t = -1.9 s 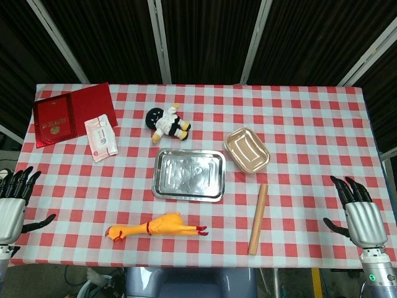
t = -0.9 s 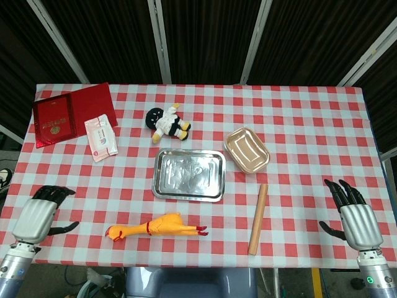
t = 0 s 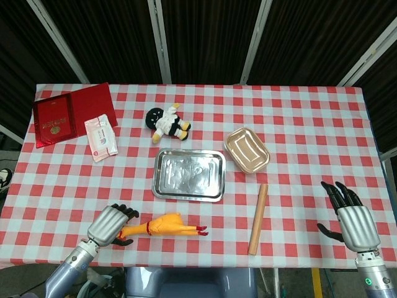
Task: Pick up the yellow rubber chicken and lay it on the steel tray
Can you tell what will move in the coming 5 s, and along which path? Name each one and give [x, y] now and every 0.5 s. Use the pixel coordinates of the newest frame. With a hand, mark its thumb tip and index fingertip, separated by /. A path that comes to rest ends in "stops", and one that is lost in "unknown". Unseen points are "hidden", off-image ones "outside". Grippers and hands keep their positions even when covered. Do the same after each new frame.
yellow rubber chicken: [158, 227] [158, 227] [160, 225] [160, 215] [162, 193] [175, 171] [201, 167] [216, 169] [222, 172] [221, 170] [220, 168]
left robot hand: [132, 241]/[138, 216] [140, 236]/[145, 216] [146, 230]/[148, 216] [146, 218]/[150, 206] [149, 194]/[154, 182] [163, 171]/[168, 158] [189, 166]/[195, 153] [204, 168]/[211, 155] [210, 171]/[218, 158] [209, 173]/[216, 160] [209, 174]/[216, 161]
right robot hand: [318, 225]/[321, 182] [320, 224]/[324, 181] [321, 223]/[326, 181] [313, 225]/[317, 182] [290, 224]/[289, 178] [265, 216]/[261, 165] [252, 202]/[249, 152] [242, 195]/[239, 147] [236, 190]/[233, 144] [236, 185]/[233, 148] [236, 179]/[237, 157]

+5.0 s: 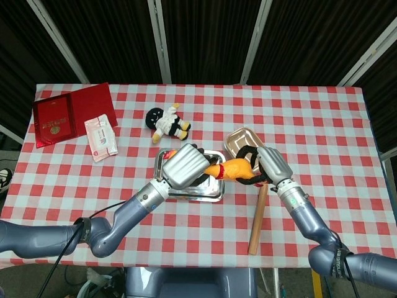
yellow rubber chicken: [220, 168] [221, 168] [222, 167] [225, 167] [226, 168] [225, 168] [223, 170] [218, 170] [206, 171] [193, 168] [186, 169]
left robot hand: [209, 174]/[216, 161] [209, 172]/[216, 159] [210, 168]/[217, 155] [212, 167]/[219, 155] [214, 170]/[220, 158] [214, 173]/[220, 161] [212, 173]/[217, 159] [204, 171]/[207, 158] [189, 174]/[191, 160] [177, 173]/[178, 160] [172, 174]/[171, 162]
right robot hand: [236, 179]/[237, 157] [238, 179]/[239, 157] [242, 186]/[239, 149] [243, 187]/[239, 149] [242, 180]/[240, 155] [242, 174]/[241, 155] [244, 181]/[244, 156] [256, 187]/[253, 139] [274, 180]/[276, 131] [282, 178]/[286, 129] [286, 177]/[293, 128]

